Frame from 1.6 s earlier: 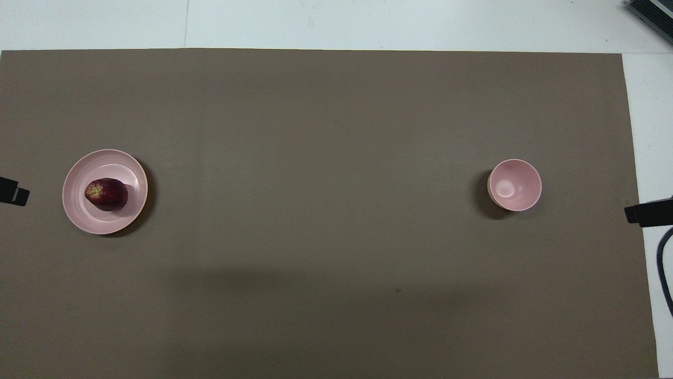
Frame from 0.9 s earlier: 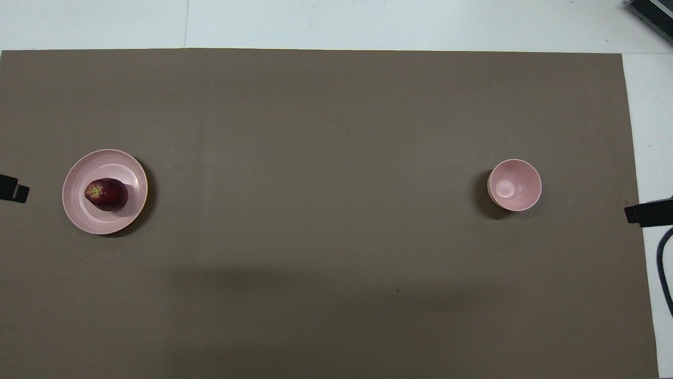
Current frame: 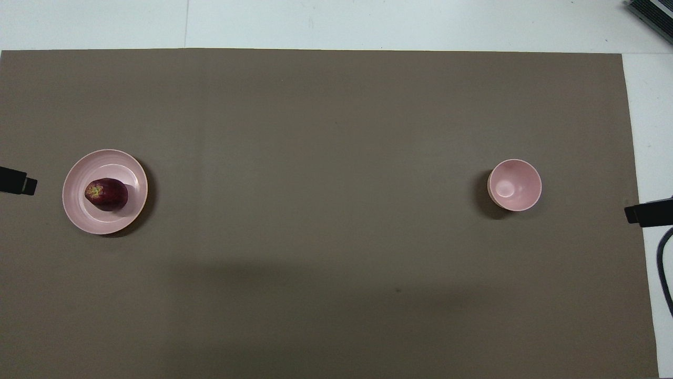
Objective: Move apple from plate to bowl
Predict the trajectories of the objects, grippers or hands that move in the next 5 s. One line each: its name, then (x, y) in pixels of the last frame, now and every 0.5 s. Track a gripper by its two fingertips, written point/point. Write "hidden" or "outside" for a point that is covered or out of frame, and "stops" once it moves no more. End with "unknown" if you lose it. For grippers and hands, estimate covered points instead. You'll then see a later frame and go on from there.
dark red apple: (106, 194) (106, 194) (106, 194) (105, 194) (104, 194) (106, 191) (119, 192) (196, 194) (273, 195) (324, 186) (340, 173)
robot's left gripper: (25, 189)/outside (64, 188)/(8, 181) (77, 193)/(29, 191) (103, 194)/(61, 193) (114, 194)/(76, 193) (113, 191)/(84, 190) (129, 193)/(98, 190) (208, 200)/(181, 201) (280, 190)/(254, 196) (337, 183)/(310, 194) (349, 167)/(322, 179)
robot's right gripper: outside/(632, 215) outside/(632, 215) outside/(632, 219) outside/(645, 226) outside/(615, 213) (641, 207)/(581, 211) (592, 211)/(537, 206) (502, 198)/(455, 182) (443, 200)/(405, 171) (396, 198)/(372, 155) (394, 193)/(378, 146)

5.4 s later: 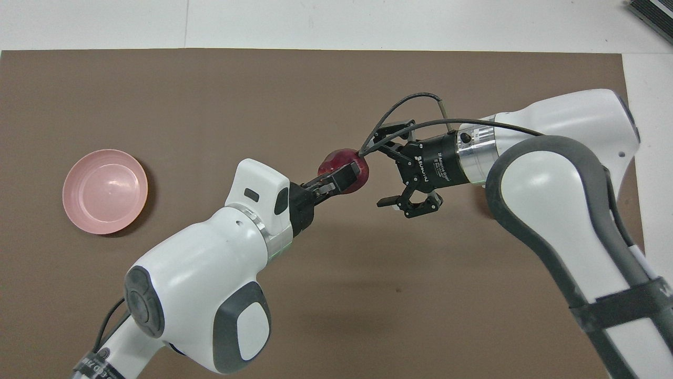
dark red apple: (344, 172) (348, 174) (348, 174) (347, 174) (348, 174) (349, 174) (361, 175) (400, 177) (447, 184) (496, 183) (507, 179)
robot's left gripper: (353, 166)/(326, 178) (358, 169)/(331, 182) (358, 169)/(331, 182) (357, 168)/(330, 181) (360, 169)/(326, 186) (356, 171)/(321, 191) (351, 178)/(316, 199) (315, 177)/(279, 195) (235, 178)/(195, 188) (149, 171)/(106, 170) (51, 165)/outside
robot's right gripper: (378, 201)/(359, 155) (377, 188)/(361, 141) (355, 194)/(337, 150) (348, 193)/(332, 156) (349, 192)/(334, 155) (348, 192)/(333, 156) (358, 194)/(341, 160) (404, 186)/(383, 154) (457, 187)/(428, 168) (508, 178)/(475, 172) (518, 168)/(486, 170)

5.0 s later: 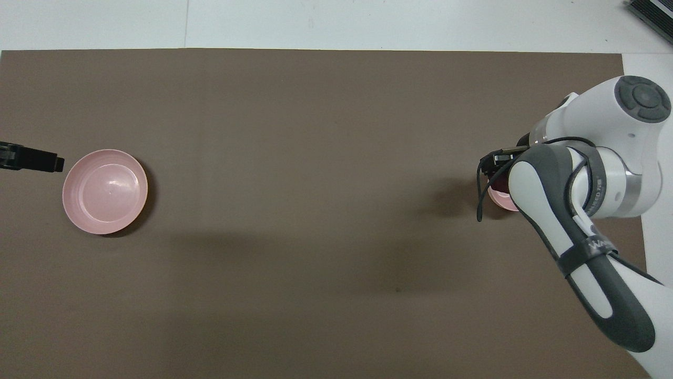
robot's left gripper: (50, 166)/outside (17, 179)/outside (21, 197)/outside stops
robot's right gripper: (518, 168)/(486, 171) (525, 169)/(495, 173) (527, 175)/(497, 178) (524, 176)/(495, 179) (523, 177)/(493, 180) (525, 177)/(492, 180) (528, 174)/(492, 178) (553, 168)/(511, 170) (606, 186)/(557, 186) (665, 205)/(605, 205) outside/(615, 221)

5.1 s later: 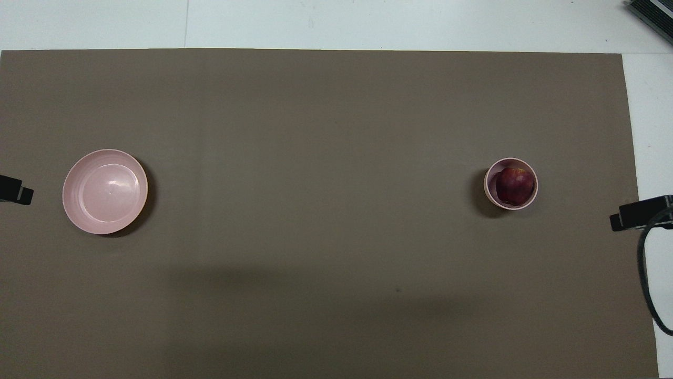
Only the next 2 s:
robot's right gripper: outside/(617, 224) outside/(647, 232) outside/(637, 215) outside/(633, 209) outside/(634, 209)

